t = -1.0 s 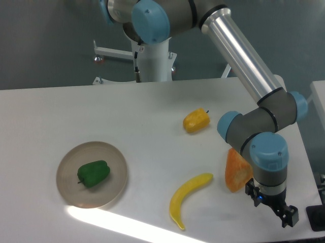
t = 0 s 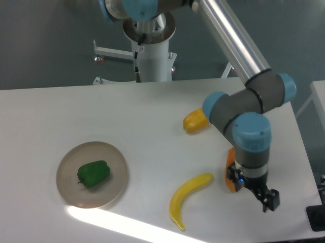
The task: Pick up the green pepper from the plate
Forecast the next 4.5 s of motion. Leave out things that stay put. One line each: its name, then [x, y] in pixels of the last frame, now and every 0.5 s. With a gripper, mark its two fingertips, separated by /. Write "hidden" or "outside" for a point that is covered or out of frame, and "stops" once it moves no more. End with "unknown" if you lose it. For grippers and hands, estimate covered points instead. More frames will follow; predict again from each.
gripper: [267, 211]/[242, 192] [212, 202]/[185, 188] [145, 189]/[119, 175] [125, 175]/[102, 159] [115, 175]/[93, 158] [108, 176]/[89, 157] [103, 176]/[85, 157] [100, 178]/[85, 162] [95, 176]/[89, 168] [123, 179]/[115, 172]

